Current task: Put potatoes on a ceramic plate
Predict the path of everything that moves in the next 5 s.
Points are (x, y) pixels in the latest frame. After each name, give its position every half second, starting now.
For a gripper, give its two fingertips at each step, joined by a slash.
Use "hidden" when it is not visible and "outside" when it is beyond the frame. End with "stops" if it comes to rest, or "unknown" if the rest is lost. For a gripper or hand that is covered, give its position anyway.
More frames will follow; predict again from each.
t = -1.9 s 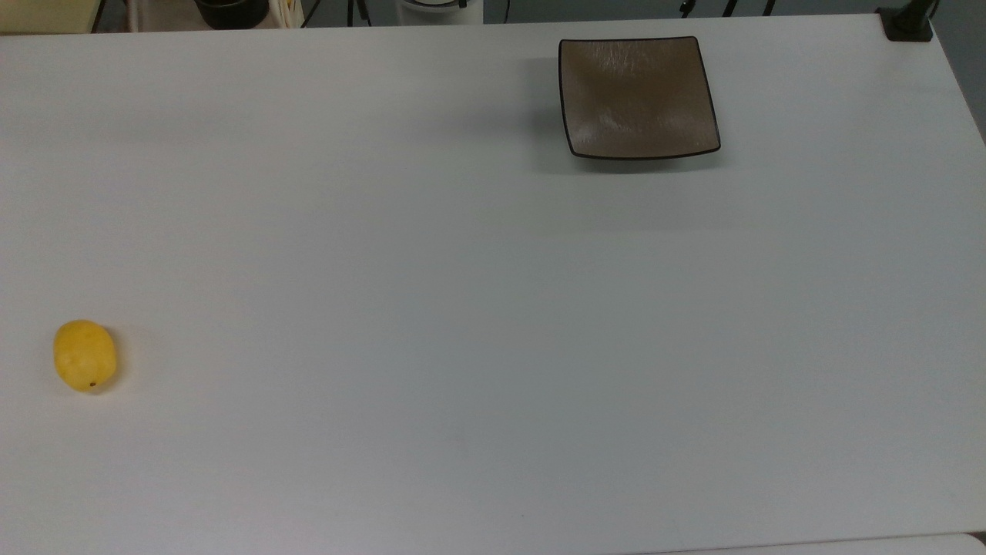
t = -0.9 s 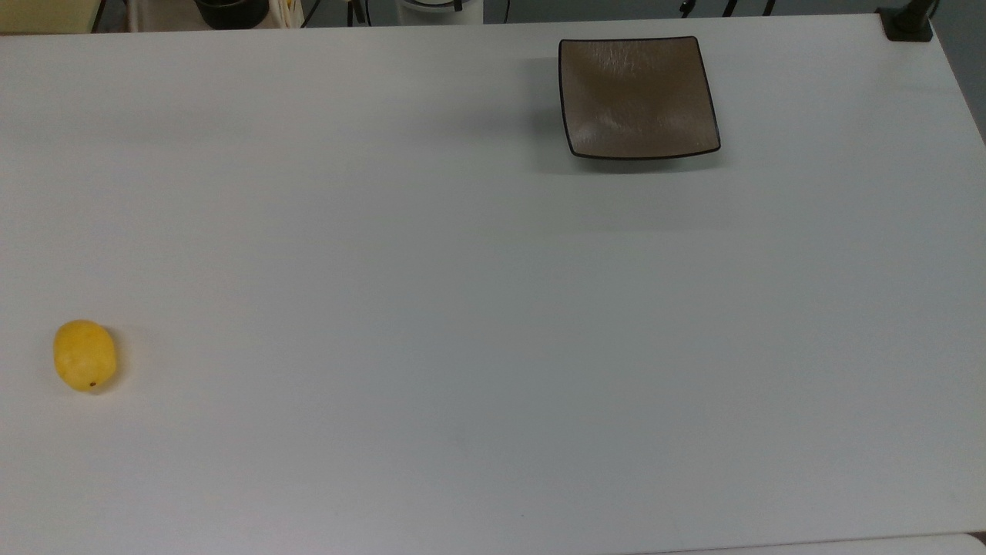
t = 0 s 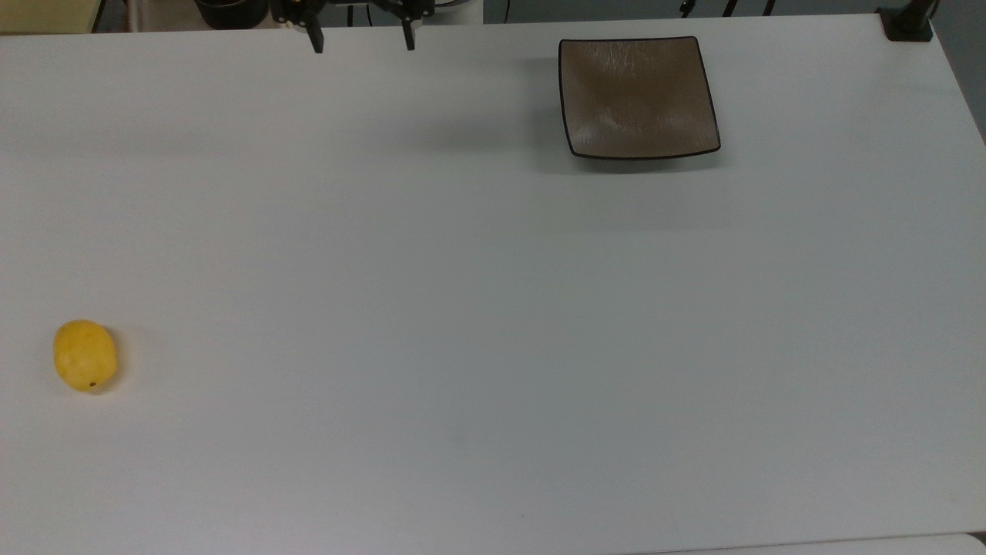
yellow potato: (85, 356) (85, 356) (85, 356) (85, 356) (85, 356) (85, 356) (85, 356) (85, 356) (82, 357) (65, 351) (97, 261)
black two-finger gripper: (319, 51)/(411, 48) (237, 82)/(325, 102) (167, 138)/(247, 174) (111, 211)/(183, 253) (67, 266)/(143, 303) (45, 304)/(132, 325) (28, 330)/(119, 339) (34, 348)/(122, 357) (46, 357)/(115, 365) (33, 352)/(98, 361) (62, 262)/(133, 269)

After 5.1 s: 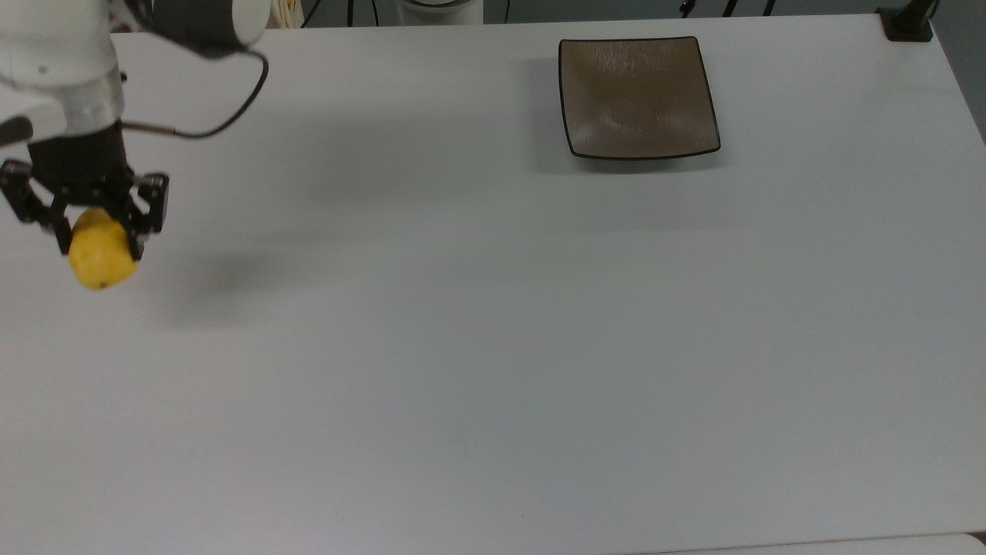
yellow potato: (102, 250) (188, 114) (308, 24) (528, 0) (603, 47) (645, 87) (649, 100) (640, 94) (623, 95) stops
black two-finger gripper: (66, 251)/(137, 257) (151, 118)/(224, 123) (271, 25)/(342, 25) outside outside (618, 89)/(670, 88) (615, 104)/(673, 104) (573, 75)/(650, 79) (467, 19)/(555, 30) outside (351, 26)/(448, 18)

